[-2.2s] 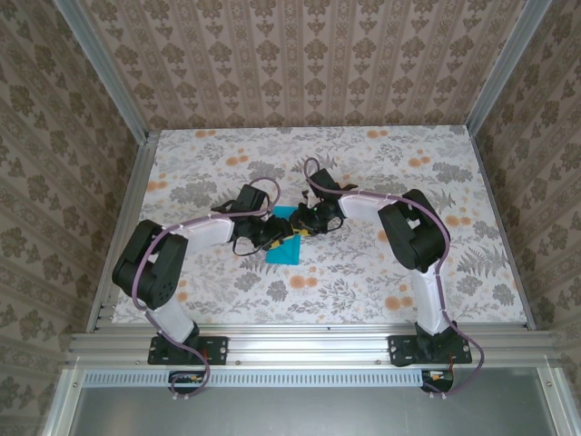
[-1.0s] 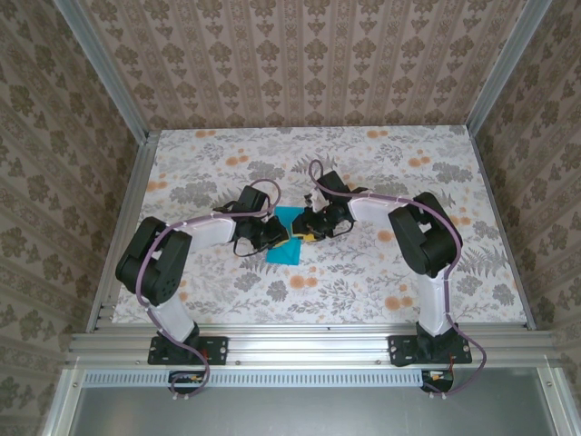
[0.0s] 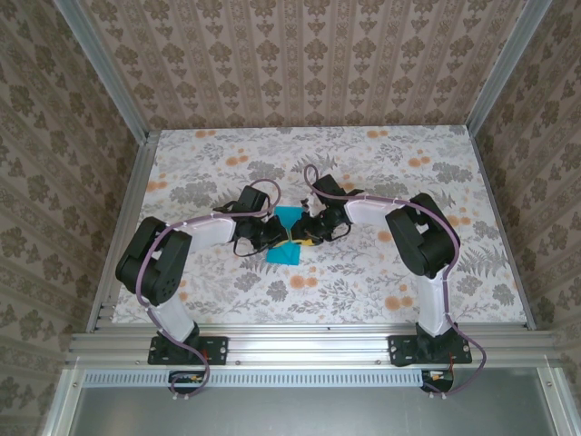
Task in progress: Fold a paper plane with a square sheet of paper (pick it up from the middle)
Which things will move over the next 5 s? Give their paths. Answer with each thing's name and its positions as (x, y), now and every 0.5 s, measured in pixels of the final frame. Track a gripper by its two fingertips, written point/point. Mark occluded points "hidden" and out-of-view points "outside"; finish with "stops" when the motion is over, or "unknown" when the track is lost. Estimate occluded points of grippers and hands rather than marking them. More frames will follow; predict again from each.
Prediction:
robot's left gripper: (285, 241)/(286, 240) (285, 240)/(286, 240) (284, 241)/(285, 240) (283, 240)/(284, 239) (282, 241)/(282, 241) (282, 241)/(282, 241) (273, 246)/(279, 243) (269, 259)/(270, 258) stops

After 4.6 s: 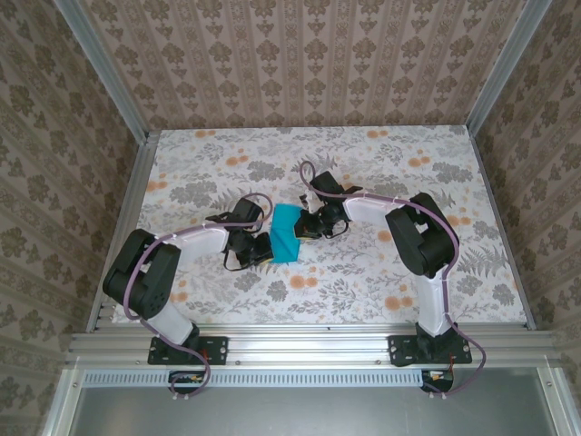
robot's left gripper: (269, 259)/(269, 259) (269, 259)/(269, 259) (269, 258)/(270, 258) (272, 254)/(272, 254) (272, 255)/(273, 255) (277, 248)/(278, 248) (288, 241)/(289, 240) (288, 245)/(288, 245) (288, 247)/(288, 246) (282, 252)/(286, 250) (280, 258)/(280, 258)

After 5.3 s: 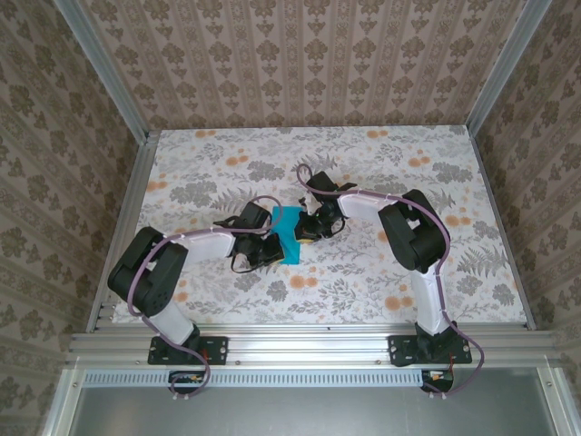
robot's left gripper: (280, 259)/(281, 258) (280, 259)/(281, 258) (280, 259)/(281, 258) (281, 257)/(281, 257) (285, 248)/(286, 248) (291, 247)/(291, 247) (291, 250)/(291, 250) stops
robot's right gripper: (297, 240)/(298, 240) (297, 240)/(298, 240) (295, 237)/(297, 238) (296, 238)/(297, 238) (296, 239)/(297, 240) (296, 239)/(297, 240) (296, 239)/(298, 240) (296, 239)/(298, 239) (304, 235)/(309, 236) (296, 252)/(297, 252) (296, 257)/(297, 257)

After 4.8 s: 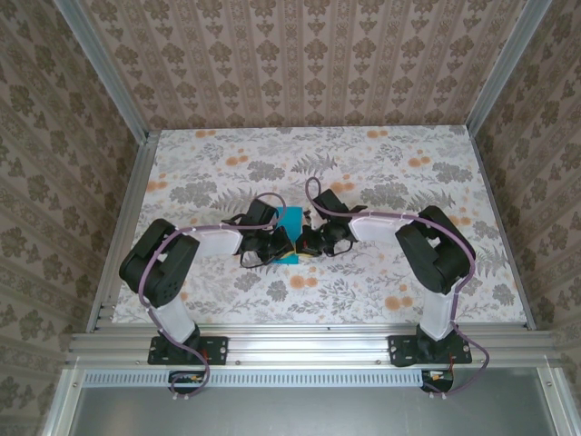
robot's left gripper: (290, 252)/(291, 252) (290, 252)/(291, 252) (290, 252)/(291, 252) (290, 252)/(290, 252) (290, 252)/(290, 252) (287, 250)/(288, 249) (270, 238)/(271, 238) (267, 228)/(269, 226) (278, 243)/(278, 242) stops

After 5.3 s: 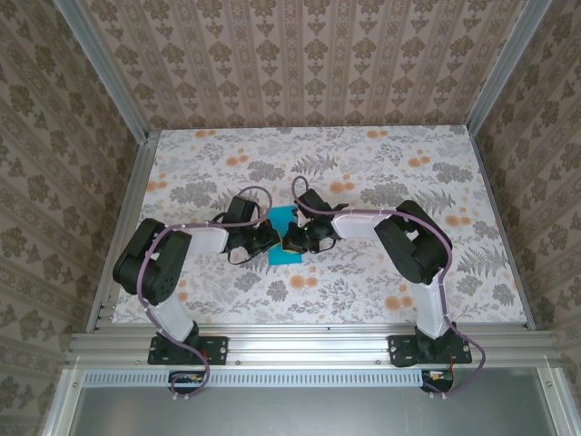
folded turquoise paper: (284, 235) (289, 236) (288, 236) (286, 236) (286, 236) (287, 235) (286, 234) (278, 228) (245, 223) (246, 234) (258, 234)
robot's left gripper: (278, 242)/(278, 242) (281, 243)/(282, 242) (280, 242)/(284, 239) (268, 234)/(282, 224) (271, 247)/(282, 239) (276, 246)/(285, 239) (281, 241)/(286, 237) (280, 238)/(281, 238) (249, 208)/(249, 208) (263, 225)/(263, 225) (281, 232)/(289, 234)
robot's right gripper: (284, 250)/(285, 250) (301, 259)/(302, 259) (309, 253)/(312, 254) (291, 232)/(296, 232) (293, 236)/(297, 237) (296, 234)/(299, 235) (295, 234)/(298, 235) (301, 222)/(310, 226) (338, 208)/(355, 217) (356, 206)/(374, 216) (364, 213)/(381, 224)

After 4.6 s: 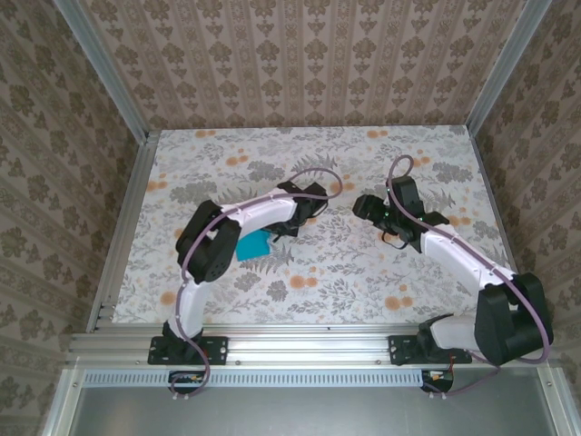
folded turquoise paper: (249, 236) (261, 234) (273, 231) (285, 229) (284, 229) (283, 229) (282, 229) (283, 230) (284, 232) (285, 239) (285, 239)
robot's left gripper: (269, 226)/(270, 226) (283, 232)/(292, 235) (301, 216)/(319, 218) (263, 212)/(276, 208) (274, 215)/(279, 213) (272, 220)/(277, 217) (269, 219)/(274, 217) (269, 219)/(274, 217) (272, 221)/(280, 217) (271, 223)/(278, 220) (271, 224)/(277, 221)
robot's right gripper: (358, 207)/(376, 217) (364, 213)/(382, 224) (358, 215)/(376, 226) (301, 231)/(319, 238) (291, 236)/(308, 243) (291, 238)/(308, 245) (285, 246)/(301, 254) (287, 245)/(295, 249) (299, 253)/(299, 253) (300, 257)/(304, 259) (304, 255)/(304, 256)

